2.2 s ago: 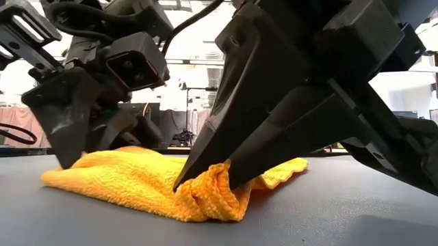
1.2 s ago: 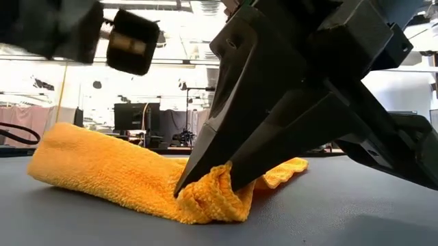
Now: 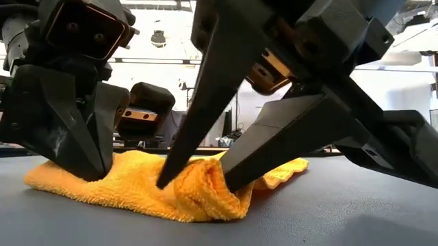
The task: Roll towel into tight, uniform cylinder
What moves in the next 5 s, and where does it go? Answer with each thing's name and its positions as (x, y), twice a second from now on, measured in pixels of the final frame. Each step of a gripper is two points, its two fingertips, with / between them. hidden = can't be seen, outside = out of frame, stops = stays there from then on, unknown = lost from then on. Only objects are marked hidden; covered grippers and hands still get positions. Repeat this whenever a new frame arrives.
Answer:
orange towel: (168, 183) (174, 172) (176, 170) (176, 169) (175, 177) (177, 178) (174, 181) (172, 181) (172, 181) (184, 186) (185, 186)
left gripper: (93, 181)/(103, 178) (109, 180)/(120, 177) (110, 176)/(120, 173) (107, 178)/(117, 176) (100, 178)/(110, 176) (65, 163)/(78, 162) (43, 101)/(66, 105) (55, 98)/(92, 101) (24, 166)/(120, 138) (72, 181)/(110, 163) (81, 184)/(102, 168)
right gripper: (159, 187)/(229, 190) (212, 107)/(254, 137) (231, 88)/(251, 112) (182, 112)/(204, 119) (184, 186)/(210, 178) (175, 183)/(227, 173) (217, 197)/(274, 190) (214, 198)/(275, 195) (213, 199)/(275, 195) (211, 198)/(274, 196) (204, 194)/(269, 193)

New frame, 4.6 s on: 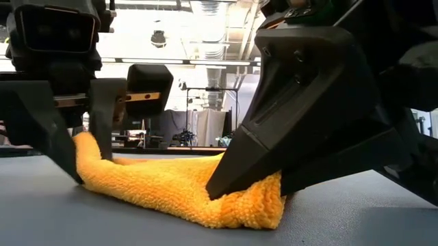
orange towel: (186, 187) (185, 185) (190, 174) (193, 167) (193, 169) (183, 172) (172, 175) (171, 176) (174, 178) (182, 180) (182, 180)
left gripper: (82, 184)/(108, 168) (81, 184)/(101, 167) (80, 184)/(99, 167) (75, 182)/(95, 166) (77, 180)/(96, 164) (74, 170)/(95, 155) (70, 159)/(94, 147) (74, 149)/(99, 139) (88, 152)/(109, 140) (68, 148)/(93, 134) (29, 51)/(70, 60)
right gripper: (211, 198)/(274, 196) (203, 193)/(268, 193) (259, 151)/(294, 174) (243, 48)/(259, 42) (188, 135)/(205, 131) (194, 171)/(213, 165) (199, 206)/(220, 198) (190, 199)/(240, 191) (185, 194)/(241, 193) (215, 203)/(279, 200) (214, 203)/(278, 200)

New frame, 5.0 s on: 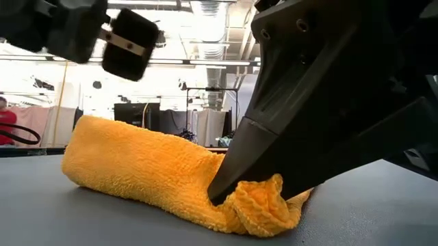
orange towel: (182, 180) (183, 182) (185, 181) (192, 176) (200, 174) (204, 179) (206, 182) (203, 181) (198, 183) (201, 193) (207, 200)
left gripper: (29, 51)/(70, 60) (100, 114)/(121, 114) (143, 156)/(152, 153) (146, 163)/(157, 161) (153, 164)/(165, 161) (159, 166)/(170, 163) (164, 167)/(175, 165) (153, 164)/(164, 162) (122, 131)/(136, 133) (69, 83)/(90, 86) (40, 108)/(81, 99)
right gripper: (214, 203)/(278, 200) (213, 203)/(278, 200) (219, 199)/(281, 195) (226, 171)/(288, 184) (226, 148)/(284, 176) (231, 165)/(266, 173) (239, 181)/(256, 173) (250, 193)/(267, 184) (234, 204)/(270, 193) (201, 210)/(279, 196) (181, 210)/(285, 198)

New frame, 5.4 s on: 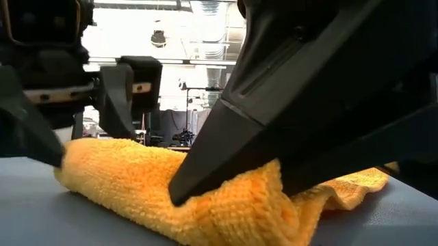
orange towel: (211, 200) (210, 197) (210, 192) (215, 190) (220, 191) (226, 193) (228, 191) (233, 180) (235, 172) (236, 170) (236, 175)
left gripper: (60, 166)/(131, 142) (57, 175)/(103, 151) (63, 167)/(91, 149) (91, 151)/(115, 140) (121, 146)/(138, 139) (151, 141)/(161, 138) (158, 161)/(171, 156) (163, 166)/(176, 162) (166, 162)/(179, 158) (170, 156)/(183, 152) (172, 151)/(185, 147)
right gripper: (176, 204)/(279, 196) (198, 202)/(299, 197) (214, 196)/(313, 196) (222, 193)/(321, 196) (232, 196)/(331, 198) (242, 198)/(340, 200) (237, 182)/(347, 195) (246, 145)/(348, 173) (280, 116)/(338, 148) (302, 86)/(322, 119) (287, 35)/(301, 75)

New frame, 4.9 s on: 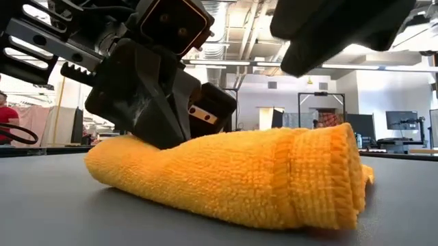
orange towel: (236, 176) (236, 171) (238, 173) (239, 174) (240, 173) (238, 171) (238, 176) (242, 184) (269, 191) (292, 184) (297, 188)
left gripper: (174, 149)/(188, 146) (163, 159)/(176, 154) (173, 155)/(186, 151) (177, 154)/(190, 150) (178, 153)/(190, 149) (175, 154)/(188, 150) (179, 153)/(191, 149) (182, 140)/(194, 137) (158, 95)/(172, 93) (110, 110)/(139, 108) (125, 120)/(183, 111)
right gripper: (279, 34)/(291, 72) (320, 40)/(340, 86) outside outside outside (270, 31)/(276, 55) (266, 102)/(275, 123) (263, 198)/(293, 186) (293, 195)/(341, 179) (335, 162)/(392, 156) (341, 178)/(399, 170)

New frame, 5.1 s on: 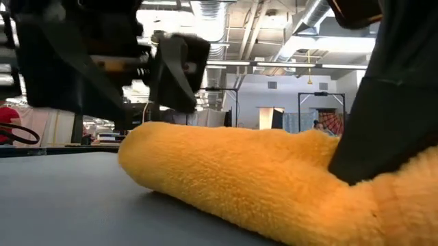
orange towel: (298, 189) (302, 189) (309, 184) (318, 178) (302, 174) (305, 178) (328, 184) stops
left gripper: (128, 122)/(192, 112) (153, 164)/(187, 137) (175, 163)/(199, 138) (196, 152)/(215, 133) (190, 162)/(208, 142) (189, 154)/(208, 139) (159, 135)/(186, 142) (140, 111)/(169, 115) (194, 71)/(237, 69) (202, 119)/(249, 106) (207, 148)/(256, 128)
right gripper: (342, 182)/(400, 172) (368, 194)/(420, 180) (378, 140)/(420, 125) (385, 70)/(414, 55) (307, 116)/(332, 131) (316, 195)/(356, 174) (359, 204)/(407, 184) (361, 205)/(409, 186) stops

